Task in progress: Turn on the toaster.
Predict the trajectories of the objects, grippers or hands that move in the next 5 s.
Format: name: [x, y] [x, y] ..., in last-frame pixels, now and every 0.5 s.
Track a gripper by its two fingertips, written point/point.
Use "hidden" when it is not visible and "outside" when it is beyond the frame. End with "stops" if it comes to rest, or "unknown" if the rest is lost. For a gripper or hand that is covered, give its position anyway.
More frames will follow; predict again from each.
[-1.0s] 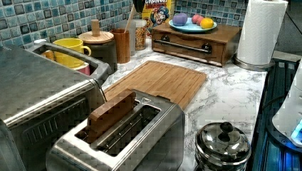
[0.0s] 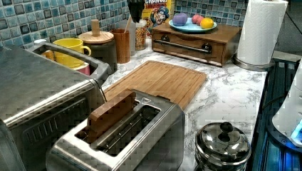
brown toast slice: [113, 121] [113, 121] [113, 121] [113, 121] [113, 121] [113, 121] [113, 121] [113, 124] [112, 130] [112, 135] [111, 137]
black robot gripper: [135, 23]/[138, 22] [138, 43]/[140, 42] [149, 48]/[150, 47] [152, 54]/[153, 53] [161, 78]/[162, 76] [161, 91]/[162, 89] [160, 96]/[161, 94] [160, 103]/[161, 101] [159, 110]/[161, 108] [159, 113]/[160, 112] [158, 116]/[160, 114]

